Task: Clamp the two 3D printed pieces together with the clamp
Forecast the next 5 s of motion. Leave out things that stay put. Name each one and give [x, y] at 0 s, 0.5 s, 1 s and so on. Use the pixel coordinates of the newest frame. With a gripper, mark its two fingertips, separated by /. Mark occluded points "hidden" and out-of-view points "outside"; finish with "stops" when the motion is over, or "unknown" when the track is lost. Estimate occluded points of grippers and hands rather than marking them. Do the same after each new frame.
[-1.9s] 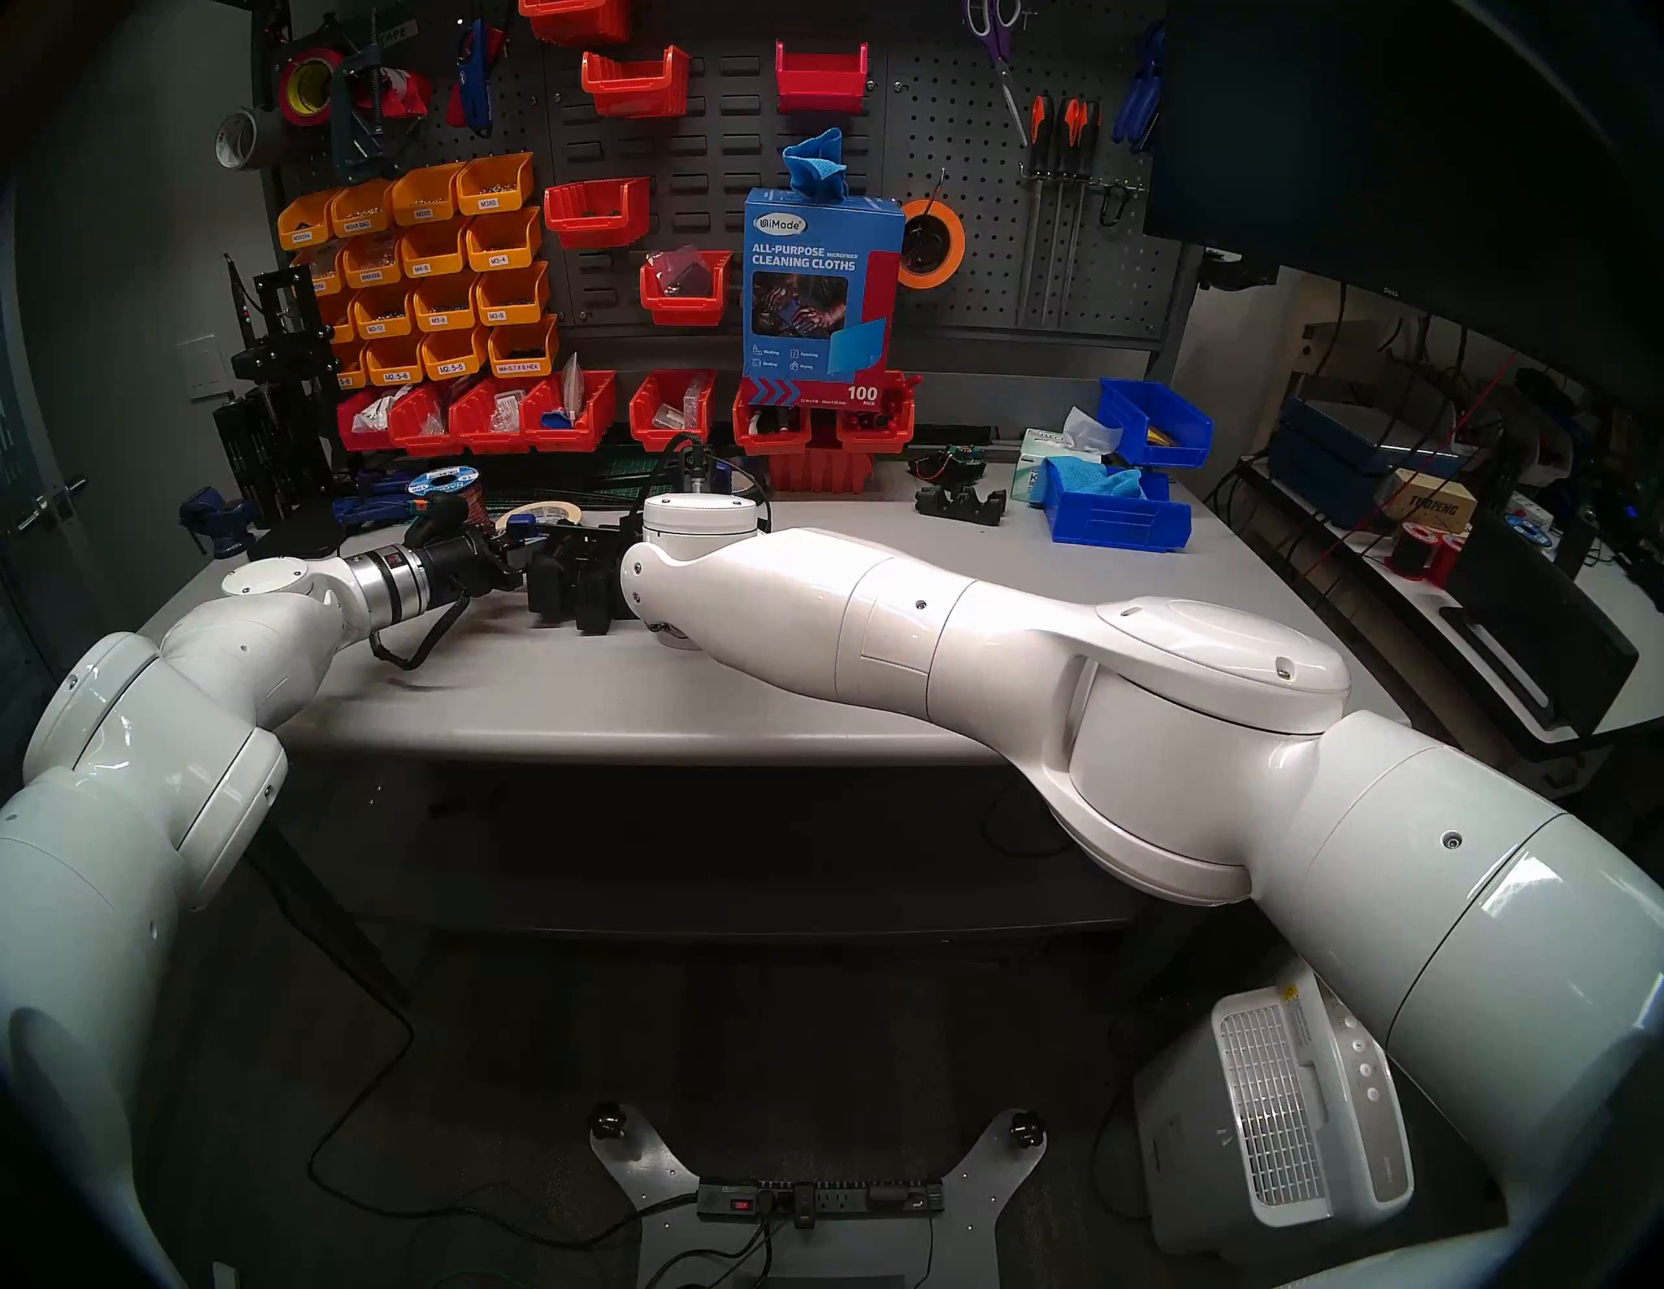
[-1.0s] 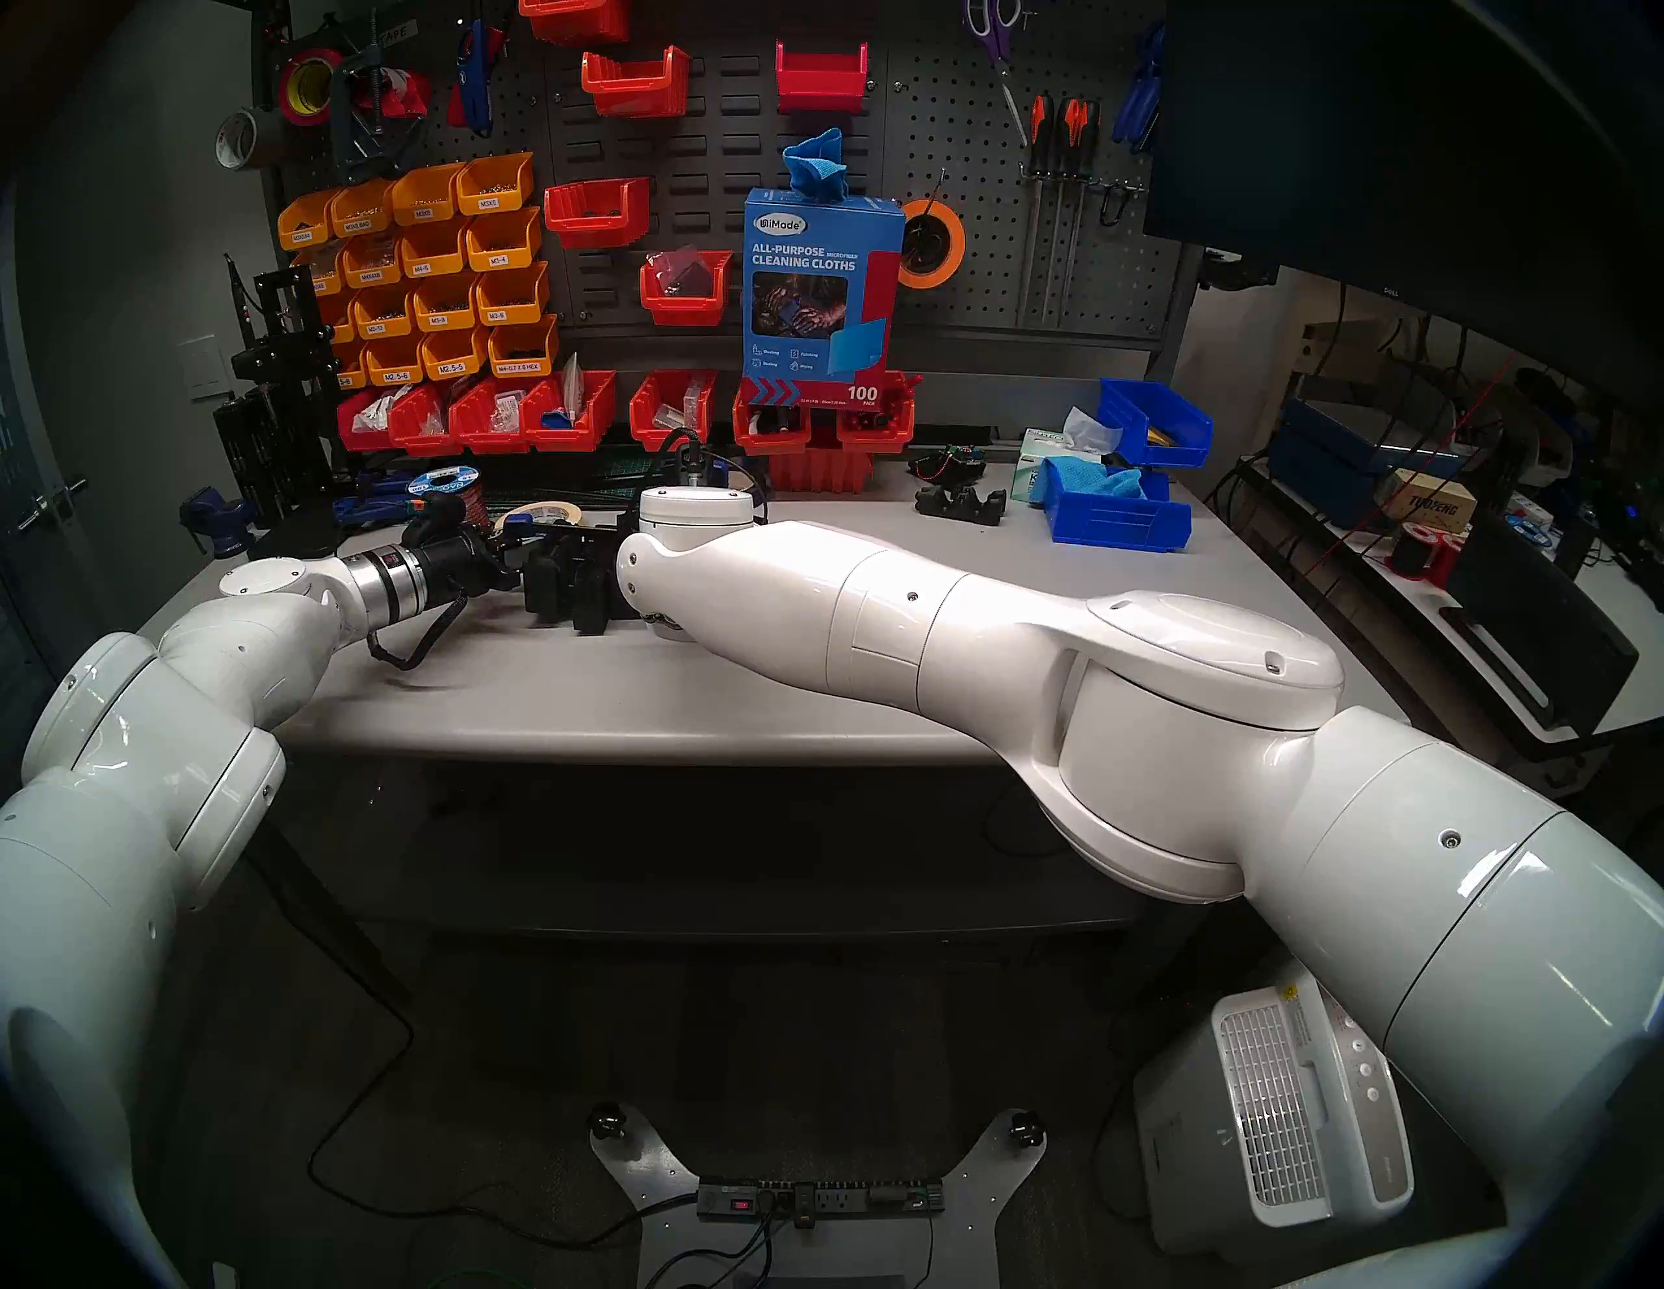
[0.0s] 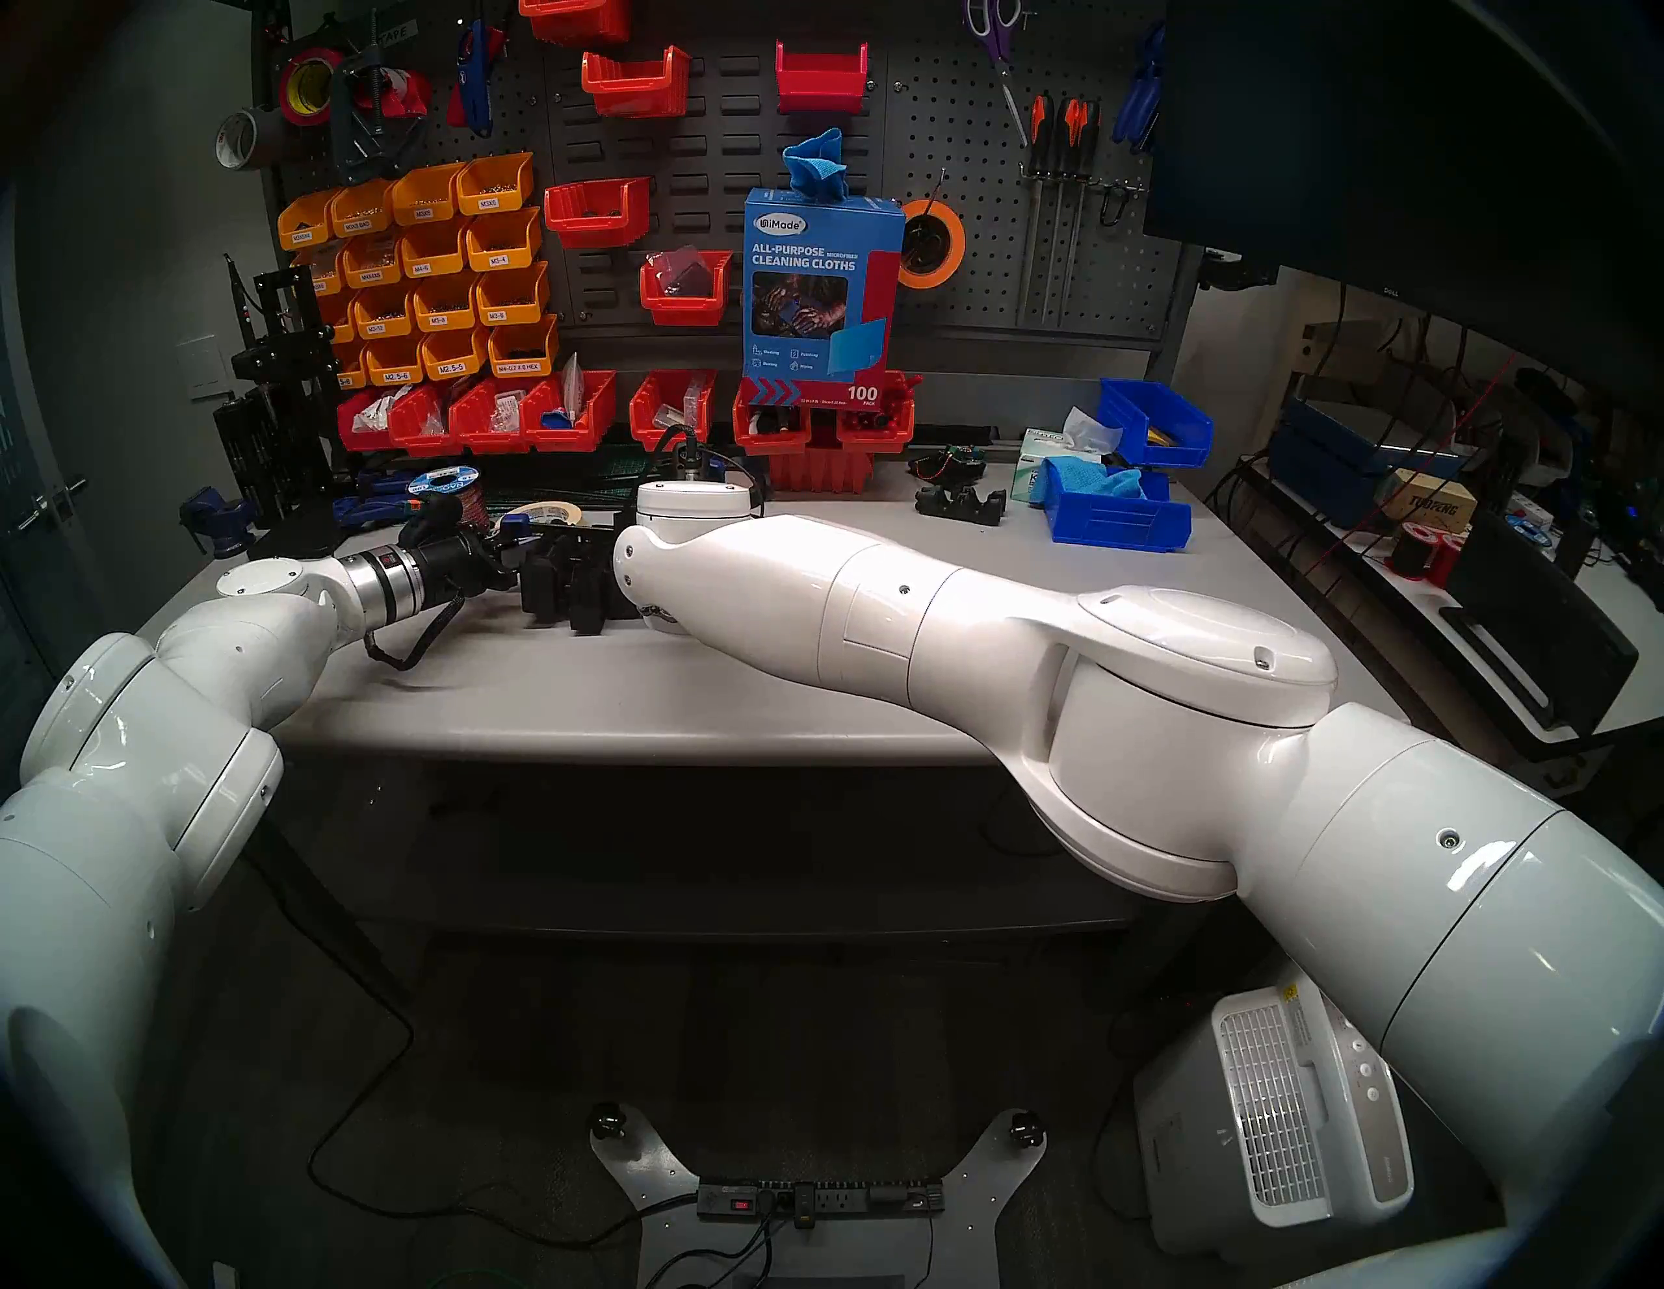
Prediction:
robot's right gripper: [700, 519]/[669, 518] [702, 520]/[660, 519] [708, 518]/[649, 516] [696, 509]/[635, 507] [687, 504]/[612, 504] [677, 486]/[601, 489] [672, 477]/[596, 481] [685, 497]/[610, 500] stops

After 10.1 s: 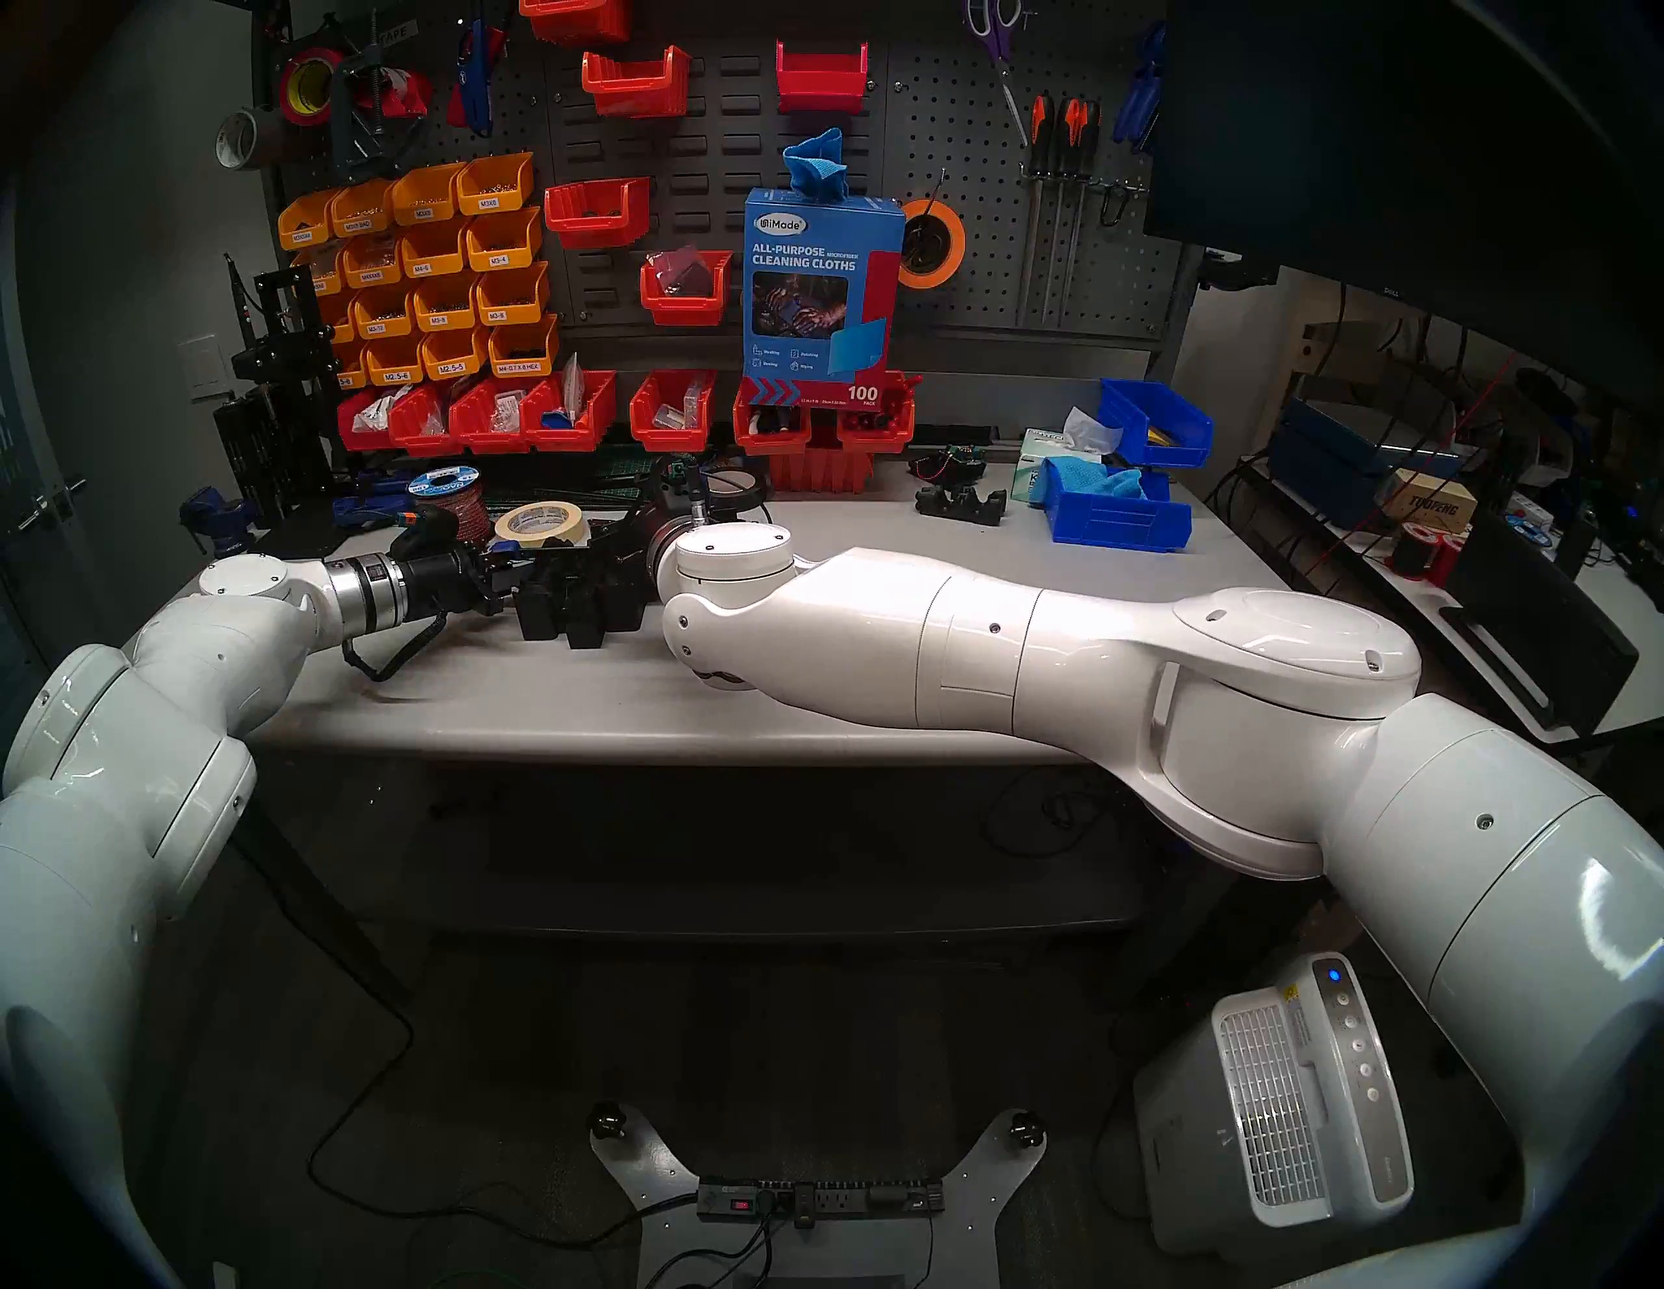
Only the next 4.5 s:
black spring clamp: [499, 569] [499, 569] [501, 568] [503, 567] [506, 567] [517, 566] [537, 564] [543, 565] [549, 567] [557, 567]
robot's left gripper: [505, 554]/[514, 562] [505, 554]/[515, 562] [506, 554]/[515, 562] [507, 553]/[516, 561] [512, 553]/[521, 560] [525, 551]/[534, 559] [541, 549]/[549, 557] [549, 551]/[557, 560] [554, 553]/[562, 562] [562, 553]/[568, 559]
robot's right gripper: [690, 522]/[615, 531] [689, 526]/[613, 536] [687, 532]/[609, 543] [683, 540]/[604, 551] [683, 546]/[602, 559] [684, 556]/[602, 572] [670, 571]/[585, 590] [673, 580]/[587, 601] [670, 587]/[583, 610] [649, 601]/[560, 628]

